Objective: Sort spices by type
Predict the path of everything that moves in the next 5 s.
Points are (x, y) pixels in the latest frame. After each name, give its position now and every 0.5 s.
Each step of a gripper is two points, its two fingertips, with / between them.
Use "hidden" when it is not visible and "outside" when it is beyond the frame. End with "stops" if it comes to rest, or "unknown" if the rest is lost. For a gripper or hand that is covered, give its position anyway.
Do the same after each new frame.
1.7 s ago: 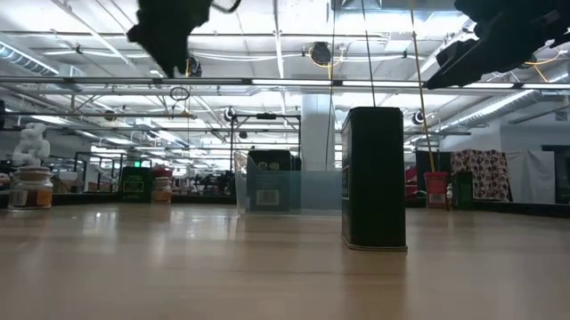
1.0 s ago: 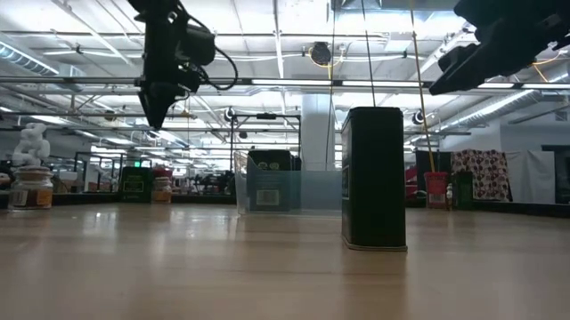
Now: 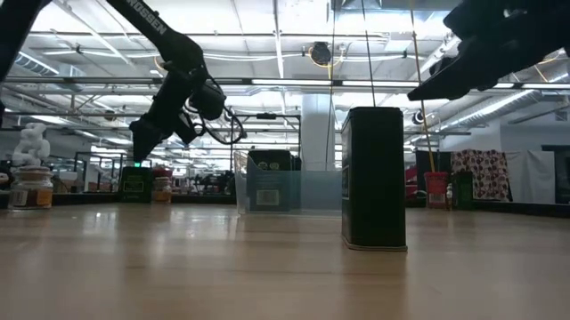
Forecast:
dark green tin: (135, 185) (134, 185) (131, 185) (127, 184) (124, 184) (130, 175) (144, 159) (185, 130) (265, 81) (308, 111) (326, 134)
robot's left gripper: (143, 158)/(137, 162) (143, 164)/(137, 168) (139, 171)/(133, 175) (137, 174)/(131, 177) (123, 176)/(116, 179) (122, 176)/(116, 178) (128, 166)/(125, 167) (171, 130)/(168, 129) (261, 85)/(259, 83) (319, 105)/(316, 103) (323, 140)/(318, 141)
robot's right gripper: (418, 92)/(409, 96) (412, 99)/(406, 102) (412, 99)/(406, 102) (412, 99)/(406, 102) (412, 99)/(405, 101) (412, 99)/(405, 101) (412, 98)/(405, 101) (407, 88)/(401, 92) (407, 89)/(402, 94) (419, 87)/(413, 92) (425, 94)/(418, 98)

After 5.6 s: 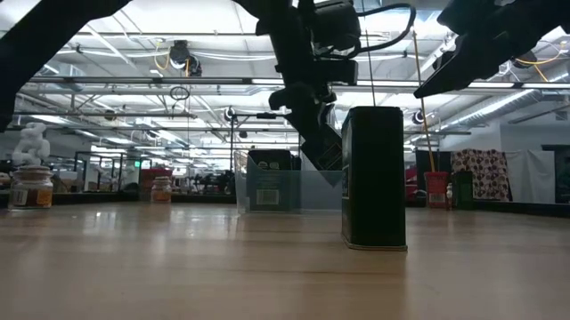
dark green tin: (329, 156) (328, 161) (332, 184) stops
robot's left gripper: (326, 150)/(321, 153) (323, 150)/(319, 153) (324, 149)/(318, 154) (342, 127)/(337, 131) (309, 78)/(306, 72) outside (283, 6)/outside (338, 65)/(321, 62) (364, 58)/(332, 65) (387, 46)/(339, 54) (394, 63)/(344, 72)
robot's right gripper: (422, 90)/(416, 95) (422, 90)/(416, 95) (422, 90)/(416, 95) (422, 90)/(416, 95) (423, 92)/(417, 97) (425, 93)/(419, 99) (455, 104)/(444, 113) (448, 95)/(439, 106) (447, 94)/(439, 106) (442, 88)/(435, 101) (444, 90)/(436, 102)

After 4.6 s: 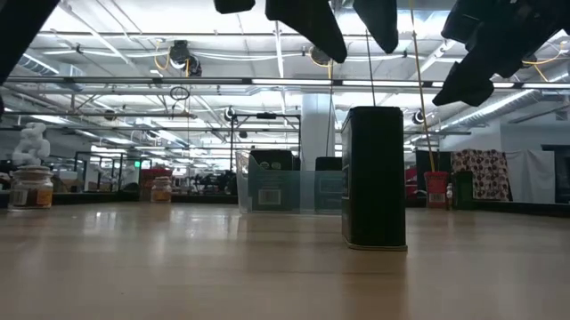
robot's left gripper: (392, 47)/(344, 56) (388, 74)/(338, 81) (386, 94)/(334, 100) (388, 91)/(333, 101) (392, 103)/(336, 114) (404, 103)/(349, 114) (397, 121)/(344, 131) (399, 121)/(346, 131) (393, 129)/(340, 137) (391, 130)/(338, 138) (384, 131)/(342, 137)

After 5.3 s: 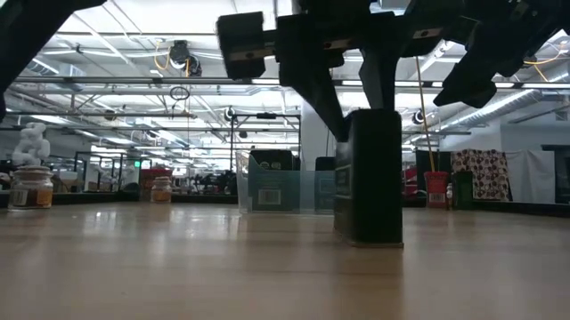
dark green tin: (369, 179) (362, 104) (340, 86) (339, 113) (338, 135) (334, 161) (338, 163) (339, 168) (339, 171) (338, 173) (336, 176)
robot's left gripper: (386, 129)/(347, 135) (369, 69)/(347, 69) (341, 69)/(334, 64) (341, 103)/(339, 99) (338, 116)/(339, 114) (333, 139)/(334, 139) (337, 141)/(338, 142) (337, 141)/(338, 142) (338, 151)/(339, 154) stops

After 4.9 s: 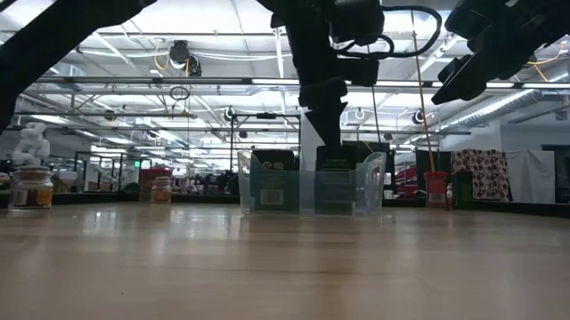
robot's left gripper: (336, 152)/(337, 154) (337, 152)/(338, 154) (337, 151)/(338, 155) (340, 142)/(341, 145) (329, 113)/(328, 112) (296, 93)/(295, 86) (295, 56)/(294, 48) (292, 67)/(293, 61) stops
robot's right gripper: (446, 91)/(434, 100) (446, 91)/(434, 100) (446, 91)/(434, 100) (446, 91)/(434, 100) (444, 91)/(433, 100) (422, 106)/(418, 111) (413, 118)/(421, 119) (440, 141)/(451, 140) (446, 150)/(460, 149) (452, 164)/(466, 162) (460, 171)/(475, 168)

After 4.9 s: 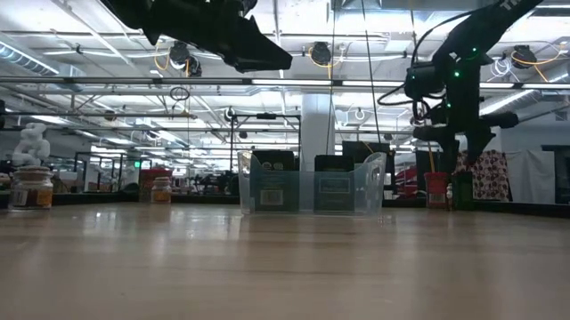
dark green tin: (462, 190) (468, 190) (467, 190) (466, 190) (468, 189) (471, 187) (464, 159) (452, 133) (426, 140) (399, 147) (383, 151)
robot's left gripper: (292, 67)/(293, 61) (292, 67)/(293, 61) (292, 66)/(293, 61) (292, 66)/(293, 61) (292, 66)/(293, 61) (292, 66)/(293, 61) (292, 67)/(293, 61) (292, 67)/(293, 61) (290, 73)/(290, 68) (268, 95)/(269, 94) (267, 96)/(269, 95)
robot's right gripper: (455, 169)/(470, 166) (464, 177)/(480, 174) (463, 192)/(479, 190) (456, 195)/(472, 193) (465, 198)/(475, 196) (473, 204)/(482, 203) (448, 191)/(454, 195) (469, 109)/(470, 126) (452, 96)/(447, 110) (406, 156)/(397, 163) (404, 176)/(393, 183)

